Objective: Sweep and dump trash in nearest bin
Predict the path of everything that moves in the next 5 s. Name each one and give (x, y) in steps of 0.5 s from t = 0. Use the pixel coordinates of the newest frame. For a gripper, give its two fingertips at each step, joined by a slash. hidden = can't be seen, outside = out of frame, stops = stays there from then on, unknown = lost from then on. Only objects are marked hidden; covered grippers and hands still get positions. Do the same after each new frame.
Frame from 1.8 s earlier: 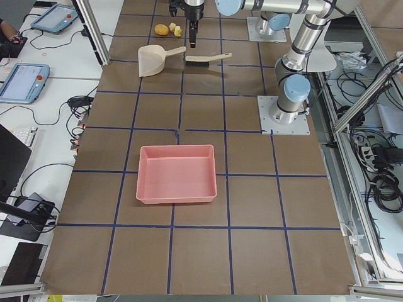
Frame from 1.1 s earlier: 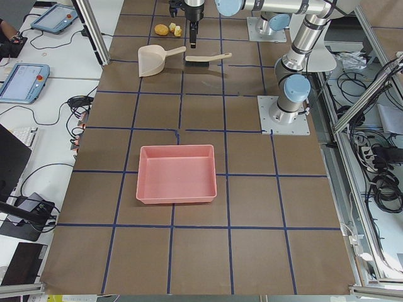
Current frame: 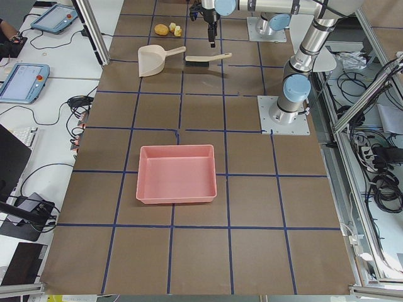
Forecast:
beige hand brush with black bristles: (204, 60) (204, 60) (204, 60) (204, 60) (204, 60) (204, 60) (204, 59) (203, 58) (203, 54) (194, 50) (185, 47)
robot's left gripper: (213, 48)/(215, 37) (222, 51)/(222, 43) (221, 59)/(222, 50) (223, 61)/(224, 52) (224, 61)/(226, 53) (224, 61)/(225, 55) (224, 60)/(225, 57) (224, 59)/(225, 56) (224, 56)/(224, 53) (224, 55)/(224, 53) (215, 51)/(215, 48)
robot's right gripper: (189, 3)/outside (183, 7)/outside (180, 10)/(179, 1) (181, 12)/(179, 4) (181, 16)/(178, 7) (181, 16)/(178, 8) (181, 17)/(178, 8) (181, 17)/(178, 8) (183, 18)/(180, 10) (184, 21)/(181, 13) (185, 28)/(182, 19)

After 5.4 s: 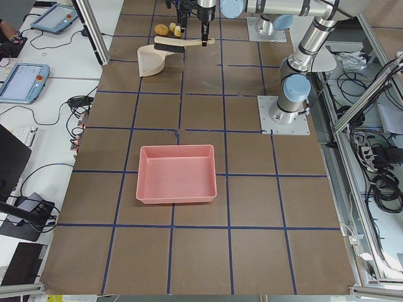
beige dustpan: (154, 59) (154, 59) (154, 59) (154, 59) (154, 59) (154, 59) (154, 59) (154, 59) (154, 60) (153, 58) (150, 52)
robot's right gripper: (183, 34)/(181, 25) (181, 51)/(179, 42) (180, 53)/(178, 45) (183, 55)/(181, 47) (183, 56)/(181, 48) (182, 55)/(181, 49) (182, 56)/(181, 50) (182, 56)/(181, 50) (182, 55)/(181, 51) (181, 54)/(180, 51) (180, 51)/(179, 48)

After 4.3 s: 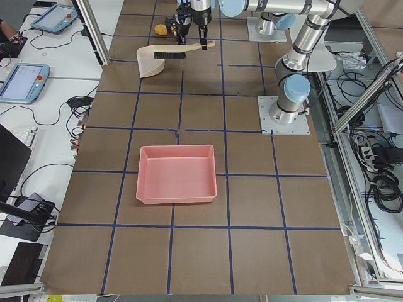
beige dustpan: (154, 60) (151, 54) (149, 48) (149, 32) (154, 20) (159, 11) (165, 3) (170, 6) (172, 8) (171, 11) (171, 13)
robot's right gripper: (182, 54)/(181, 51) (180, 53)/(179, 50) (178, 43)/(177, 40) (177, 24)/(176, 21) (180, 2)/outside outside outside outside outside outside outside

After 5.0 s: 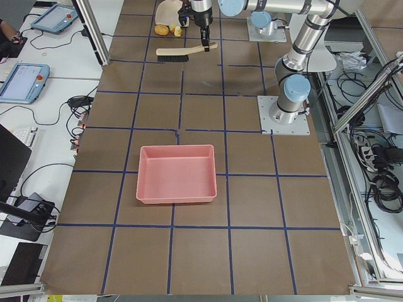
beige hand brush with black bristles: (181, 53) (182, 45) (184, 38) (180, 33) stops
robot's left gripper: (208, 52)/(208, 48) (209, 49)/(209, 45) (206, 38)/(207, 35) (198, 30)/(199, 28) (200, 30)/(201, 28) (201, 29)/(200, 27) (200, 30)/(199, 28) (200, 29)/(199, 27) (200, 29)/(198, 27) stops

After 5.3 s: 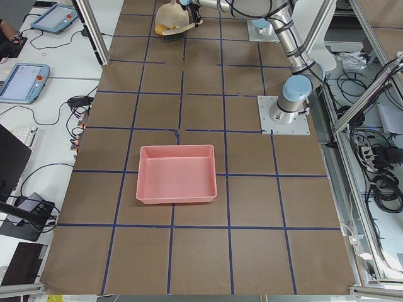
beige hand brush with black bristles: (178, 32) (179, 32) (179, 32) (180, 32) (181, 33) (179, 31) (178, 29) (178, 26) (179, 24) (181, 21) (183, 19)
orange-brown potato: (162, 30) (162, 30) (162, 30) (162, 30) (162, 30) (162, 30) (160, 27) (159, 25) (160, 21) (162, 17) (164, 14)

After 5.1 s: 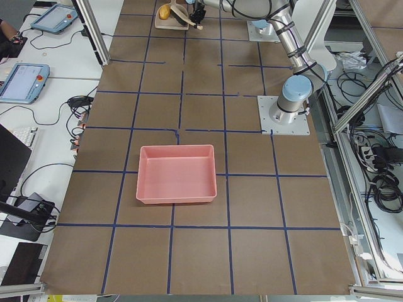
beige hand brush with black bristles: (183, 18) (184, 15) (184, 11) (182, 7) (186, 16) (192, 25) (197, 34) (202, 44) (207, 53) (208, 56) (207, 58)
beige dustpan: (172, 16) (171, 17) (170, 18) (170, 18) (168, 11) (166, 4) (165, 1) hidden hidden hidden hidden
yellow sponge piece: hidden hidden (182, 19) (182, 19) (180, 12) (178, 5) (176, 1) hidden hidden hidden hidden
robot's left gripper: (196, 29)/(198, 28) (196, 27)/(198, 26) (196, 24)/(199, 23) (193, 18)/(196, 17) (192, 15)/(195, 14) (205, 28)/(207, 25) (223, 42)/(224, 40) (231, 51)/(232, 49) (229, 53)/(230, 51) (228, 55)/(228, 52) (228, 58)/(228, 55)

